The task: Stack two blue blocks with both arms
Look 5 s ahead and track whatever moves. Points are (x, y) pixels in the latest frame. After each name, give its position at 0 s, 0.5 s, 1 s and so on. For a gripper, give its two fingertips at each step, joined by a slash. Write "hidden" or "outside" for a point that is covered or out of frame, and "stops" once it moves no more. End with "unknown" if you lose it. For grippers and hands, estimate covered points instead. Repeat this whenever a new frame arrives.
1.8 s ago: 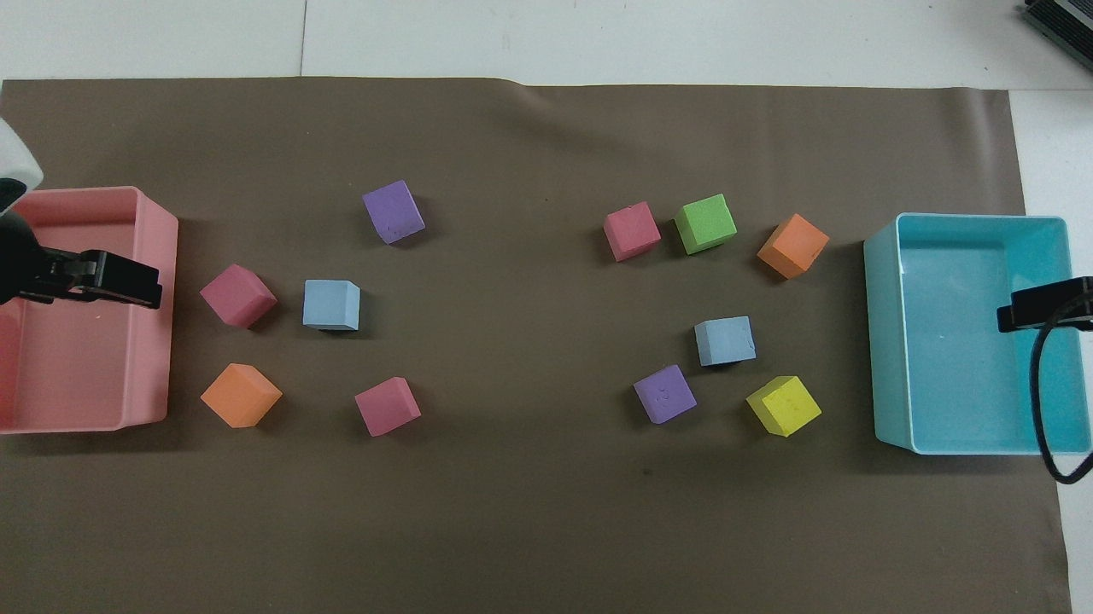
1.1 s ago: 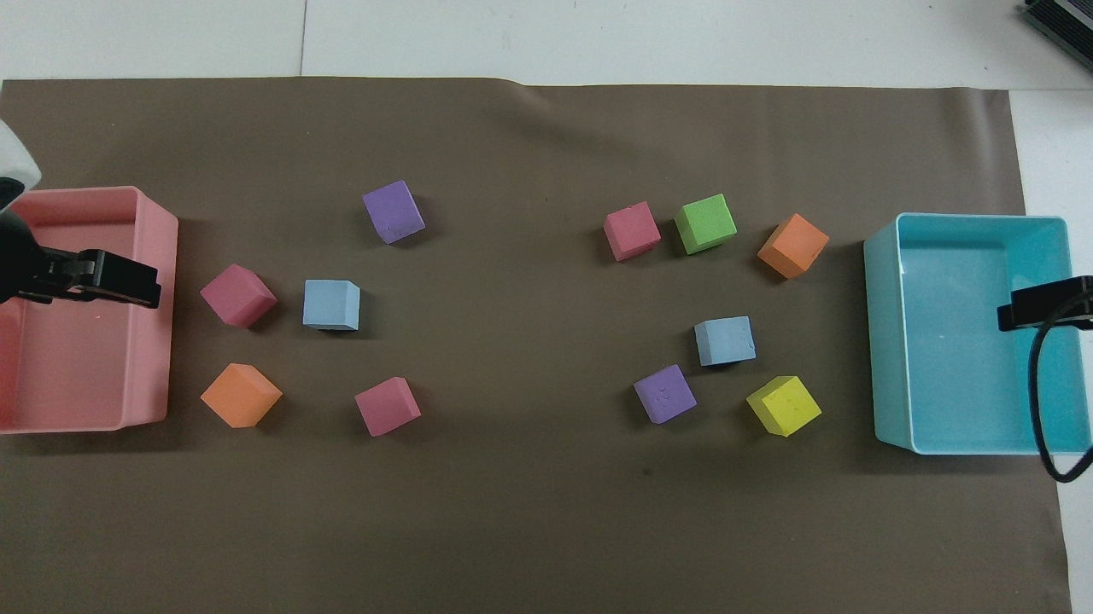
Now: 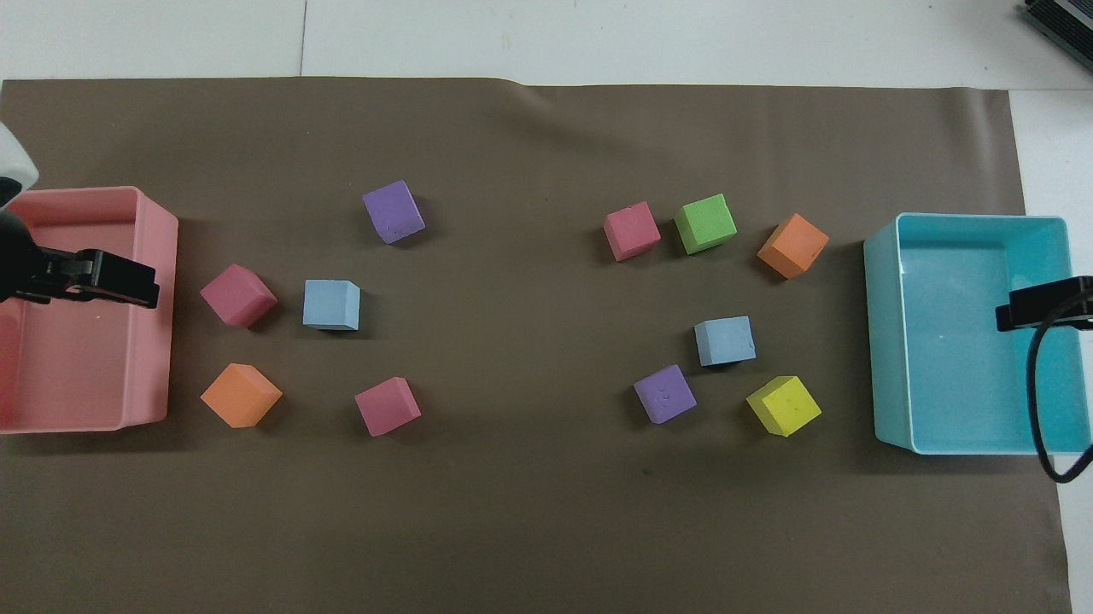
robot's right gripper: outside/(1006, 318) outside/(1006, 318) outside/(1006, 318) outside/(1006, 318) (1065, 319)/(967, 321) (1004, 318)/(912, 325) (896, 305)/(818, 317) (815, 295)/(748, 310) (774, 311)/(717, 333) (755, 331)/(701, 353) (748, 337)/(696, 357)

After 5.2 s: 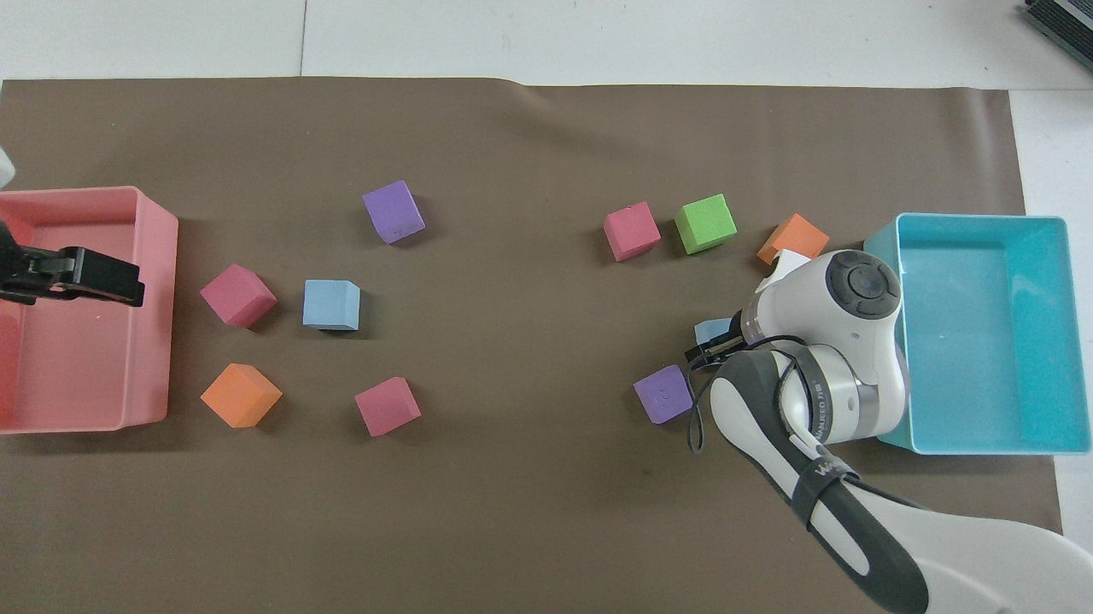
light blue block: (726, 341) (729, 338) (736, 313) (689, 305) (599, 317) hidden hidden hidden hidden hidden hidden
robot's right gripper: (747, 338)/(698, 356) (743, 341)/(708, 354) (753, 314)/(716, 327) (716, 306)/(673, 314) (619, 327)/(575, 331) (554, 341)/(512, 344) (553, 361)/(512, 365) stops

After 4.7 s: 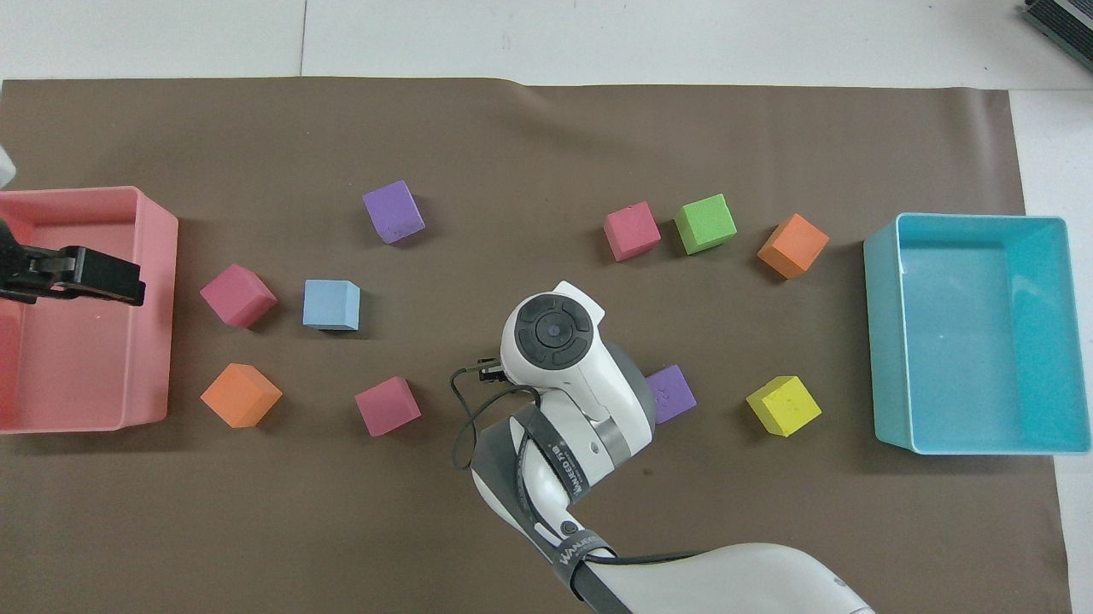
robot's left gripper: (130, 292)/(28, 292) (140, 295)/(38, 293) (147, 292)/(46, 290) (188, 286)/(92, 280) (234, 292)/(142, 281) (273, 297)/(192, 287) (306, 293)/(234, 283) (343, 290)/(278, 280) (355, 300)/(293, 290) (355, 304)/(294, 295) (359, 311)/(301, 302)
robot's right gripper: (550, 366)/(510, 371) (545, 360)/(508, 366) (547, 357)/(509, 363) (556, 356)/(497, 365) (582, 351)/(515, 360) (639, 344)/(570, 343) (616, 326)/(568, 328) (582, 334)/(580, 334) (572, 342)/(572, 342) stops

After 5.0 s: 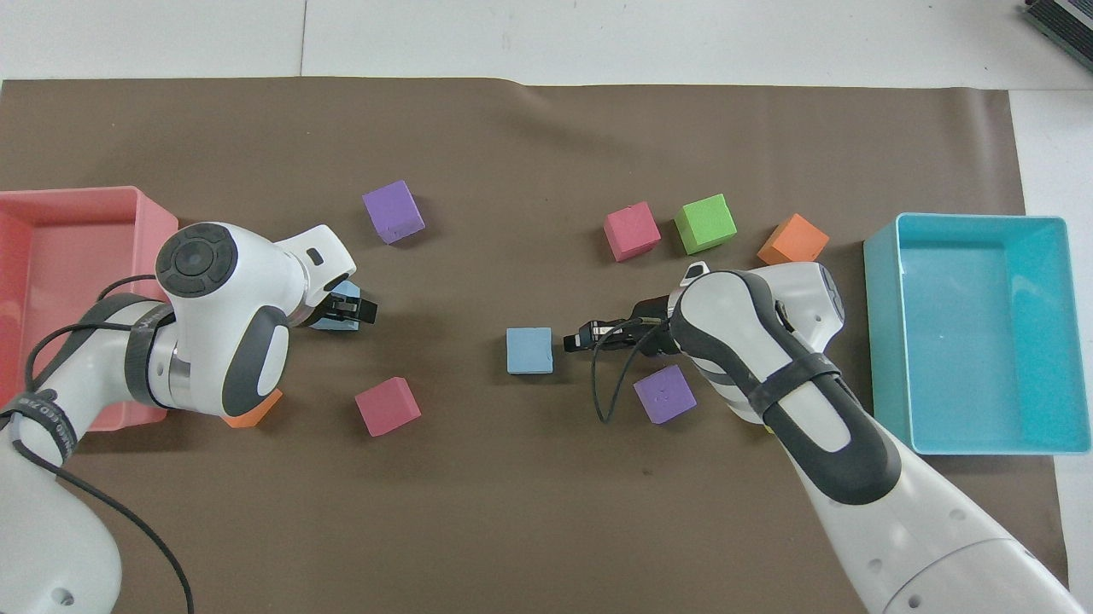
light blue block: (331, 305) (333, 305) (333, 303) (322, 292) (344, 293) (413, 313) (517, 331) hidden hidden hidden hidden
robot's left gripper: (359, 311)/(301, 302) (356, 310)/(307, 303) (351, 309)/(314, 304) (343, 292)/(305, 287) (316, 290)/(271, 285) (432, 313)/(386, 312) (534, 325)/(492, 328) (550, 330)/(509, 333) (547, 336)/(507, 339) stops

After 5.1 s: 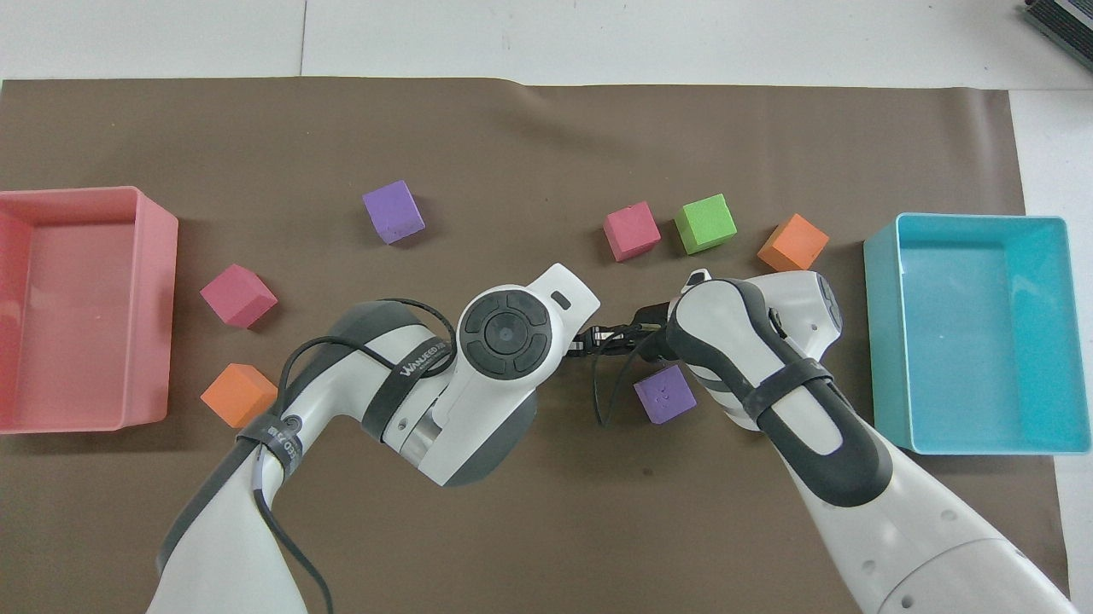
robot's left gripper: (549, 345)/(510, 346) (549, 346)/(509, 347) (549, 348)/(509, 348) (553, 348)/(505, 348) (562, 348)/(497, 347) (539, 335)/(467, 337) (364, 338)/(281, 332) (194, 319)/(101, 307) (150, 296)/(51, 285) (153, 295)/(53, 284) (155, 288)/(56, 276)
robot's right gripper: (571, 348)/(571, 348) (571, 348)/(571, 348) (571, 348)/(571, 348) (571, 348)/(571, 348) (571, 348)/(571, 348) (576, 340)/(575, 340) (642, 312)/(620, 315) (770, 278)/(709, 287) (915, 258)/(840, 268) (1046, 288)/(956, 295) outside/(1036, 317)

